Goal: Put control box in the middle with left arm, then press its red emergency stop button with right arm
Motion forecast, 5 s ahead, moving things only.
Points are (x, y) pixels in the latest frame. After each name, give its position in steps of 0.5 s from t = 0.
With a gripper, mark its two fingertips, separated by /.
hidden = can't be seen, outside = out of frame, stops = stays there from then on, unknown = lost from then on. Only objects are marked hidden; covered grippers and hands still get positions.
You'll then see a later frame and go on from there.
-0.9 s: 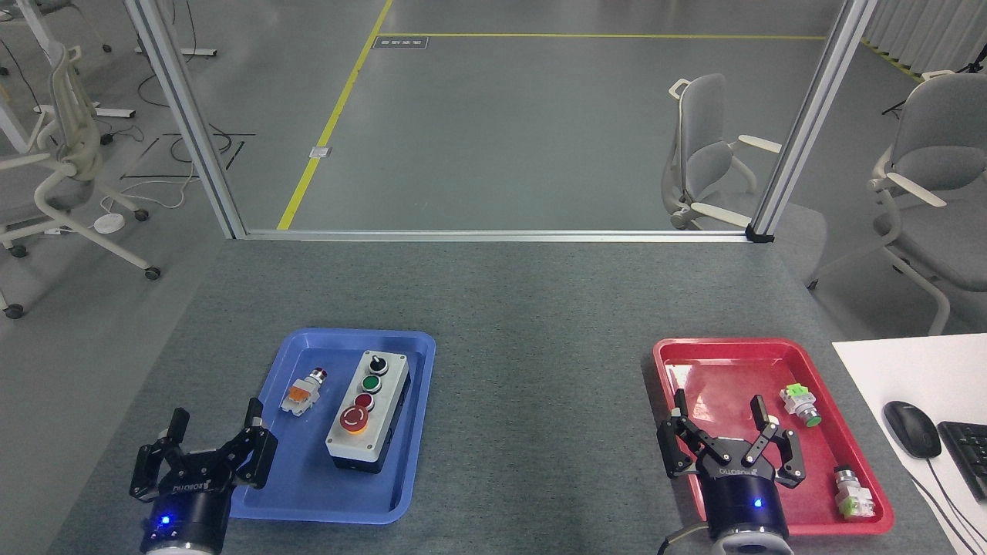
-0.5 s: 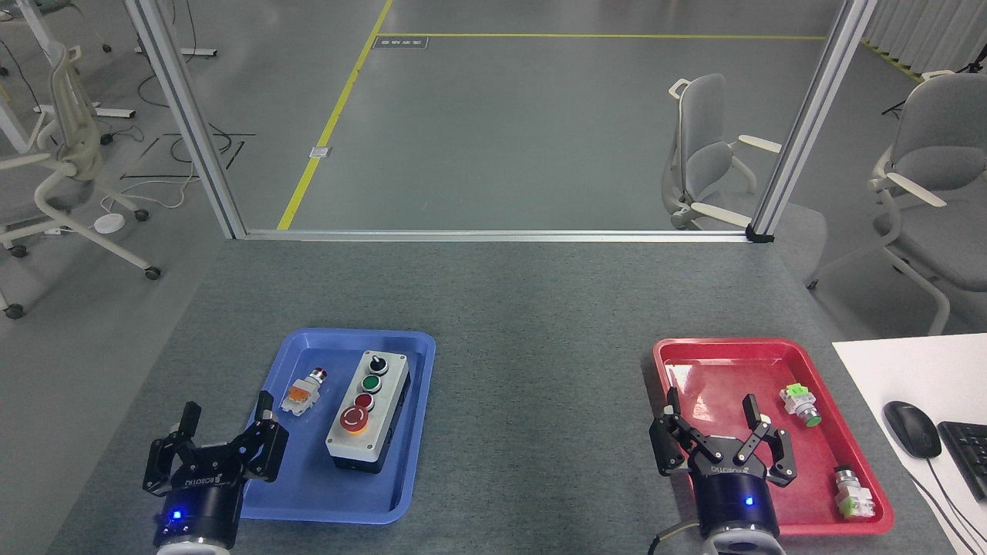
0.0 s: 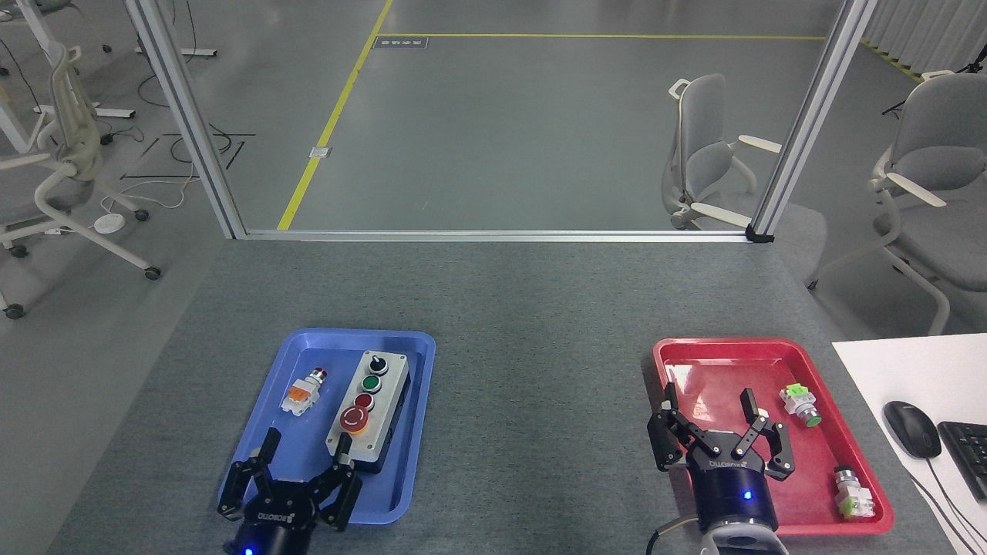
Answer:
gray control box with buttons: (370, 410) (370, 410) (370, 410) (370, 410) (373, 404) (358, 345) (467, 380) (552, 416) (567, 430) (565, 436) (559, 441)
robot's left gripper: (271, 428)/(336, 430) (329, 433)/(391, 440) (322, 427)/(382, 434) (325, 421)/(383, 428) (364, 413)/(364, 413) (347, 354)/(347, 354) (484, 371)/(484, 371) (543, 418)/(543, 418) (544, 426)/(578, 451) (534, 423)/(580, 457) (513, 439)/(566, 474)
robot's right gripper: (739, 387)/(670, 383) (743, 394)/(673, 389) (744, 410)/(674, 404) (740, 411)/(670, 406) (736, 415)/(667, 410) (728, 415)/(660, 409) stops

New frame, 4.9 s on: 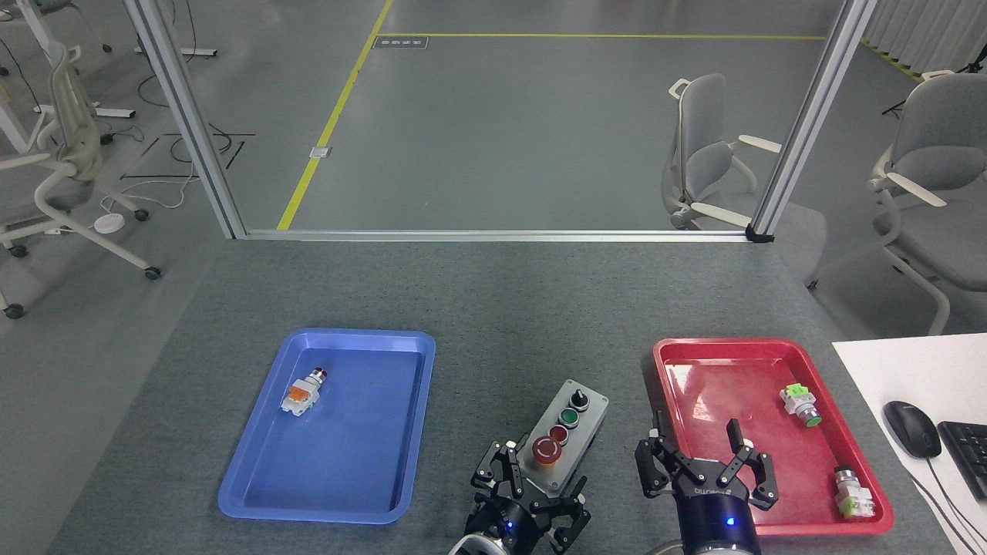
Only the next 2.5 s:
robot's left gripper: (528, 434)/(580, 470) (409, 460)/(467, 492) (172, 390)/(241, 387) (117, 378)/(184, 358) (140, 379)/(206, 359) (143, 380)/(208, 361)
robot's right gripper: (725, 418)/(658, 413) (684, 409)/(669, 408) (627, 419)/(627, 419) (567, 432)/(567, 432) (539, 439)/(539, 439) (542, 433)/(542, 433)

